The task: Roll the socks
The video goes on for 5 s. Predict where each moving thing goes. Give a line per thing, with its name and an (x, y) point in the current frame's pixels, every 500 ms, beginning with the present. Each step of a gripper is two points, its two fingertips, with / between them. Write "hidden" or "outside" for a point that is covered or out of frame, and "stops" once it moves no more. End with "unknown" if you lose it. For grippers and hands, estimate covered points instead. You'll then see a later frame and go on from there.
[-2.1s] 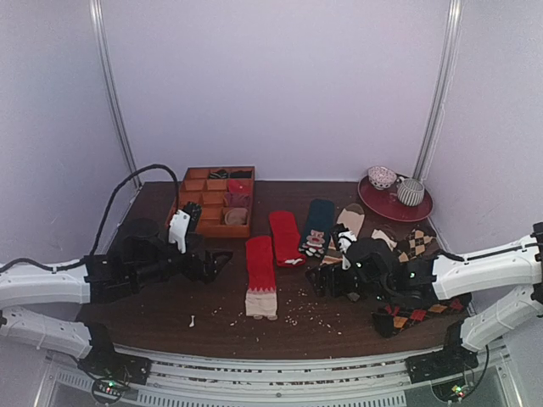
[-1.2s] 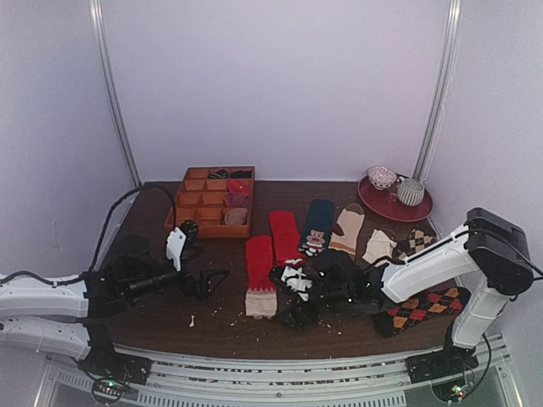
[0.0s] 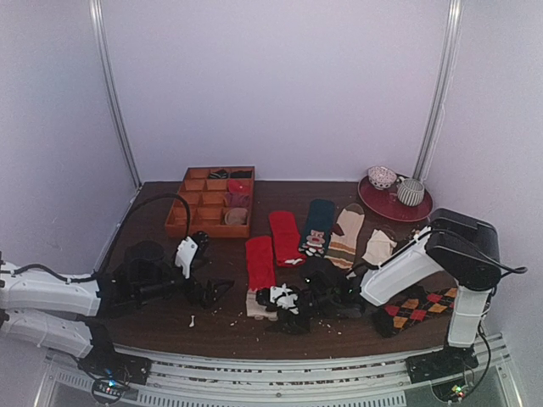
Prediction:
red sock with cream cuff: (260, 277) (260, 277) (261, 285) (261, 285) (262, 286) (263, 287) (264, 289) stops
left gripper: (234, 282)/(229, 281) (233, 284)/(228, 282) (241, 314)/(235, 310) (252, 332)/(247, 325) (258, 329)/(255, 312) (259, 327)/(257, 316) (261, 326)/(259, 319) (262, 326)/(261, 321) (263, 327)/(261, 322) (255, 328)/(250, 324) (261, 338)/(254, 327)
right gripper: (266, 328)/(270, 311) (263, 315)/(266, 309) (265, 322)/(267, 319) (264, 321)/(267, 318) (265, 322)/(267, 319) (270, 326)/(273, 320) (275, 330)/(279, 322) (276, 336)/(279, 324) (273, 333)/(275, 323) (270, 324)/(273, 321) (269, 327)/(271, 324)

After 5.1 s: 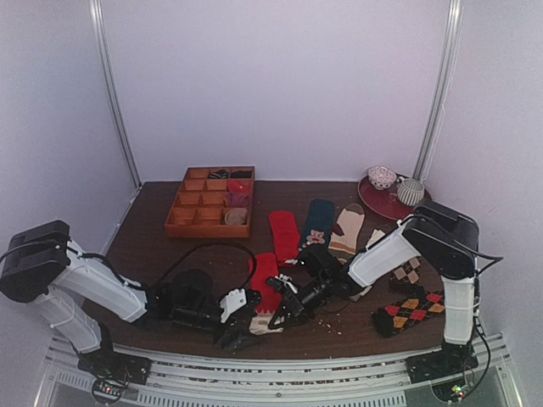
left gripper: (262, 340)/(255, 328) (264, 335)/(259, 327) (267, 331)/(263, 325) (268, 330)/(266, 326) (268, 334)/(266, 330) (268, 335)/(266, 332) (265, 335)/(263, 330) (262, 335)/(258, 329) (258, 336)/(254, 328) (260, 338)/(258, 325) (268, 336)/(268, 326)
right gripper: (268, 327)/(271, 325) (270, 326)/(272, 323) (271, 325)/(274, 322) (272, 320)/(275, 316) (274, 319)/(278, 312) (279, 338)/(281, 325) (273, 335)/(277, 325) (271, 331)/(275, 325) stops

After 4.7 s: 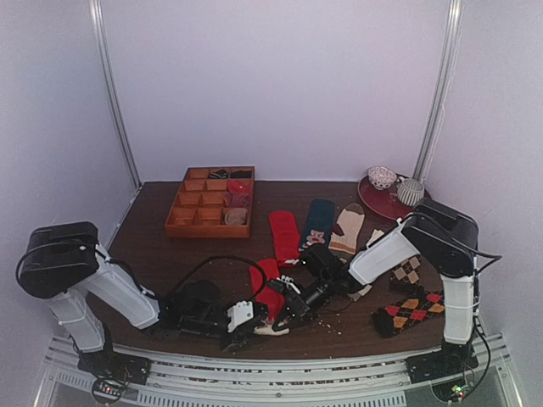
left gripper: (264, 340)/(264, 324) (273, 332)/(271, 328) (267, 334)/(265, 331) (264, 338)/(263, 335) (264, 339)/(262, 336) (264, 339)/(262, 336) (254, 321)/(250, 318) (241, 299)/(235, 297) (256, 314)/(250, 310) (269, 329)/(264, 325) (268, 331)/(265, 327)
right gripper: (272, 330)/(275, 326) (276, 329)/(278, 326) (281, 297)/(285, 292) (280, 329)/(284, 321) (276, 345)/(277, 331) (272, 344)/(273, 334) (270, 339)/(272, 333) (269, 334)/(272, 331) (271, 329)/(273, 326) stops

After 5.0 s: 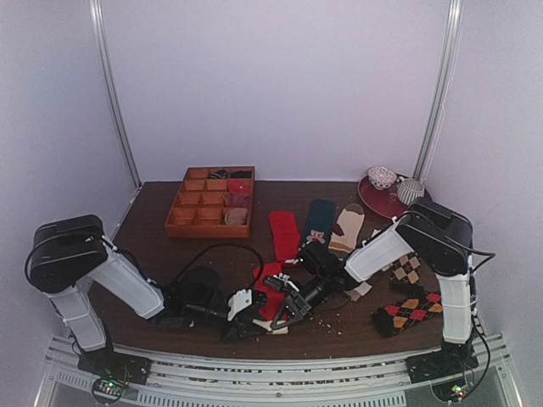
left gripper: (267, 331)/(264, 327) (274, 329)/(272, 327) (275, 329)/(273, 326) (275, 329)/(273, 326) (275, 329)/(273, 326) (275, 329)/(273, 326) (270, 329)/(268, 326) (255, 327)/(251, 323) (255, 335)/(252, 328) (267, 338)/(265, 324) (268, 339)/(265, 321)
right gripper: (271, 328)/(273, 325) (278, 326)/(281, 323) (281, 328)/(286, 324) (283, 331)/(289, 323) (286, 336)/(287, 324) (286, 337)/(285, 326) (282, 334)/(283, 328) (277, 331)/(279, 326) stops

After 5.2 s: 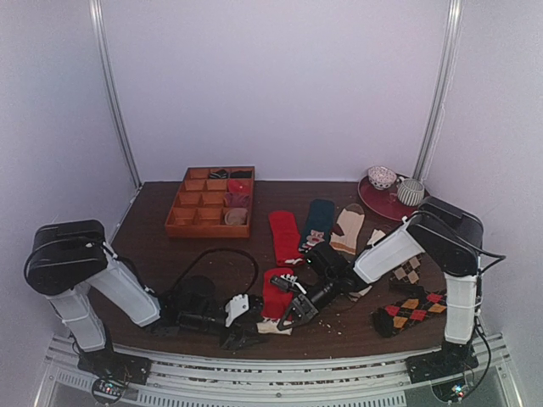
red sock with cream cuff: (277, 301) (282, 301) (286, 302) (288, 303) (293, 307) (297, 312) (298, 312) (297, 312) (298, 313) stops
left gripper: (266, 340)/(263, 321) (267, 337)/(267, 318) (270, 333)/(271, 318) (279, 328)/(277, 325) (285, 334)/(283, 330) (285, 337)/(283, 333) (285, 337)/(283, 333) (280, 334)/(278, 331) (276, 329)/(274, 320) (283, 341)/(283, 325) (289, 338)/(287, 329)
right gripper: (277, 329)/(280, 326) (278, 329)/(280, 326) (279, 329)/(281, 326) (282, 329)/(285, 326) (294, 326)/(299, 314) (289, 340)/(299, 331) (294, 346)/(299, 336) (289, 341)/(295, 336) stops

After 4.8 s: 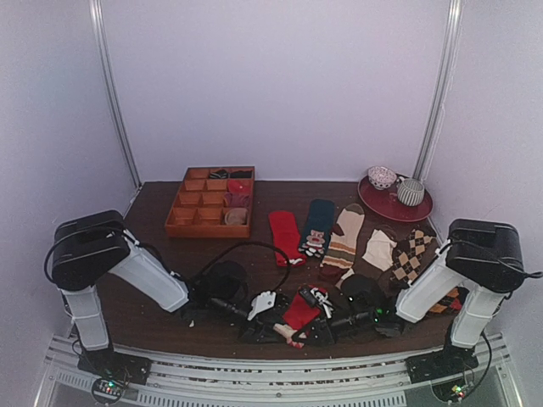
red sock with cream cuff: (302, 315) (302, 315) (293, 311) (284, 307) (276, 303) (268, 298) (267, 298) (267, 298) (267, 298) (265, 298) (259, 298)
left gripper: (287, 341)/(285, 325) (291, 336)/(289, 332) (289, 332)/(287, 328) (287, 328)/(286, 324) (280, 323)/(279, 320) (271, 319)/(269, 315) (270, 318)/(268, 315) (270, 318)/(268, 315) (270, 318)/(268, 315) (268, 318)/(267, 315) (245, 313)/(242, 308)
right gripper: (291, 339)/(294, 336) (294, 339)/(296, 336) (290, 322)/(294, 318) (287, 305)/(291, 300) (288, 308)/(293, 298) (291, 321)/(297, 304) (285, 325)/(288, 309) (280, 326)/(279, 312) (280, 326)/(279, 314) (272, 323)/(275, 315) (263, 319)/(266, 315)

